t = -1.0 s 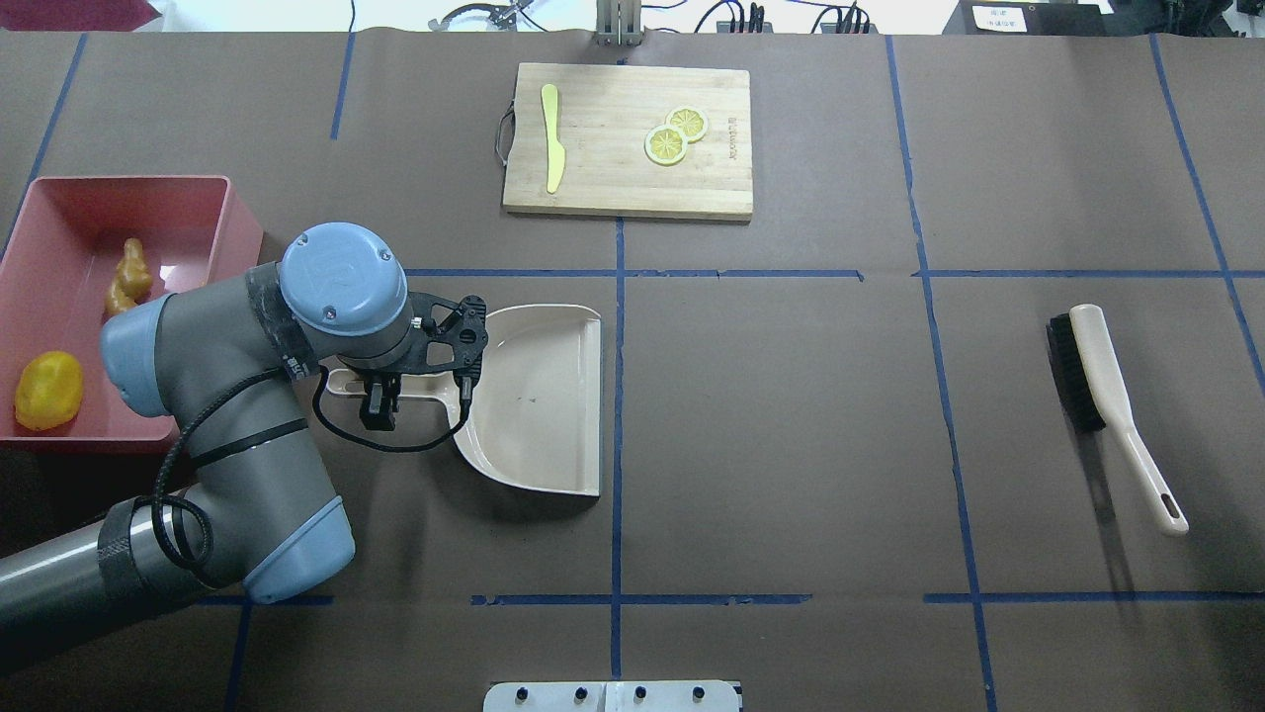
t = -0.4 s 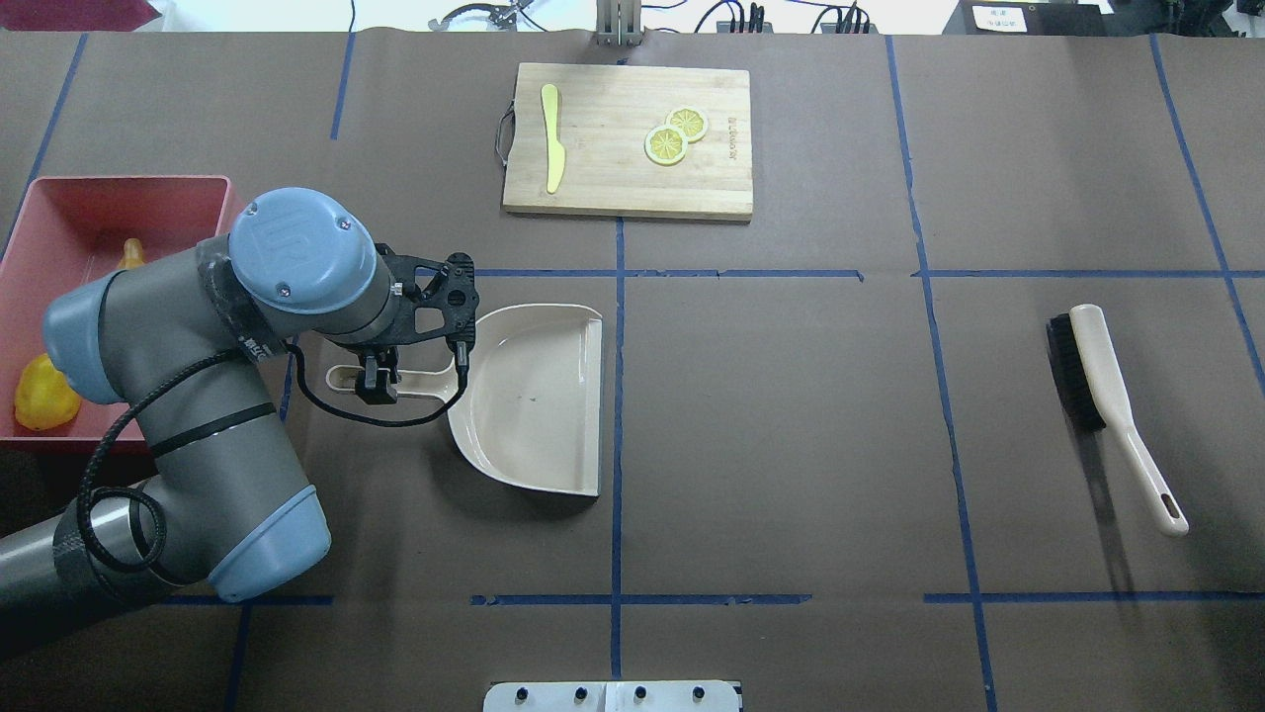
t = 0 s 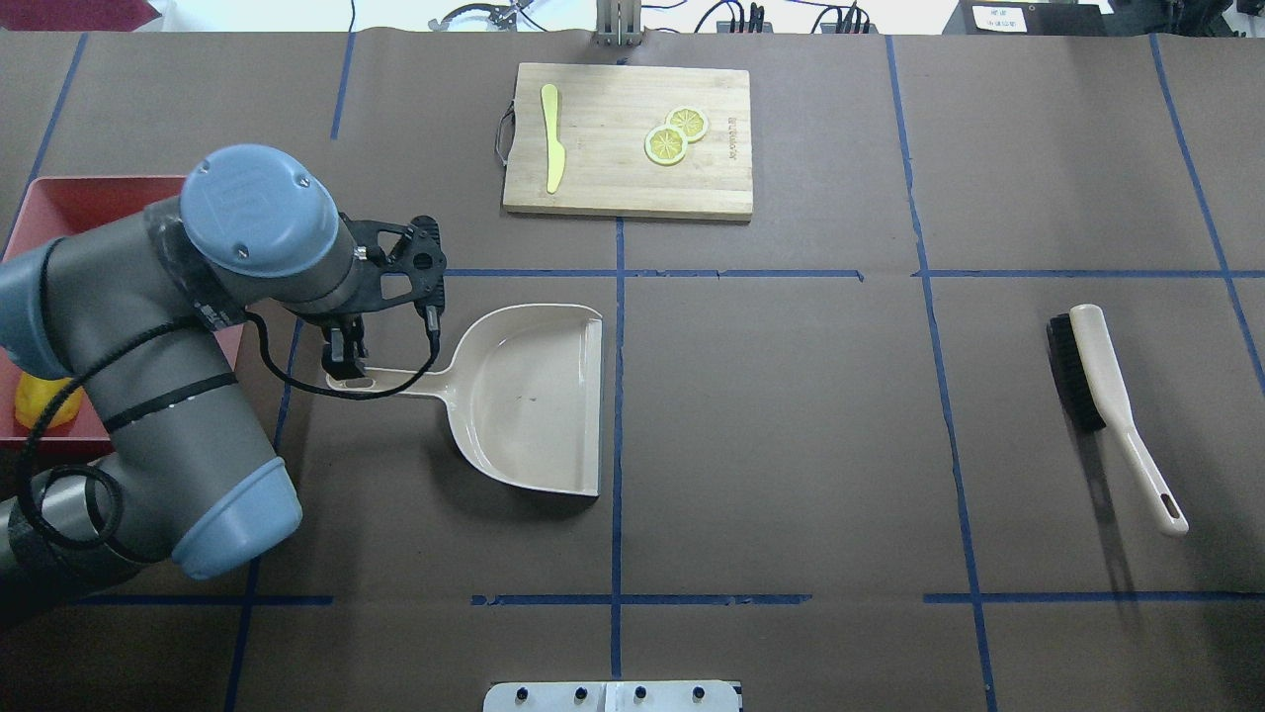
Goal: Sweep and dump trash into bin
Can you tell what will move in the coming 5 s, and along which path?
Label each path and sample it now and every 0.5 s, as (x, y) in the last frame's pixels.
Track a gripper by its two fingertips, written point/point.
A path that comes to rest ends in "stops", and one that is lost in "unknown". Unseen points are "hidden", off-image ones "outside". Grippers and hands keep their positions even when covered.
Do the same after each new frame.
robot's left gripper: (352, 275)/(358, 355) (168, 210)/(191, 295) outside outside outside outside outside outside outside outside outside

